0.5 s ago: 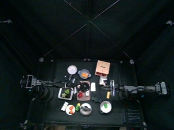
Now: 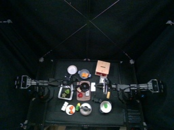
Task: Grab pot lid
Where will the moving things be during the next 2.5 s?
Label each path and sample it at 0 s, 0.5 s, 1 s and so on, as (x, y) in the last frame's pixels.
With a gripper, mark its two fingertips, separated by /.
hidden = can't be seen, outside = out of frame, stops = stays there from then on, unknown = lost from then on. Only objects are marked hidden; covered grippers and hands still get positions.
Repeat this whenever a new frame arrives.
robot's left gripper: (81, 81)/(82, 87) (78, 75)/(79, 80) (72, 74)/(74, 79) stops
robot's right gripper: (96, 86)/(96, 86) (88, 85)/(88, 85) (86, 86)/(86, 86) (84, 88)/(86, 85) stops

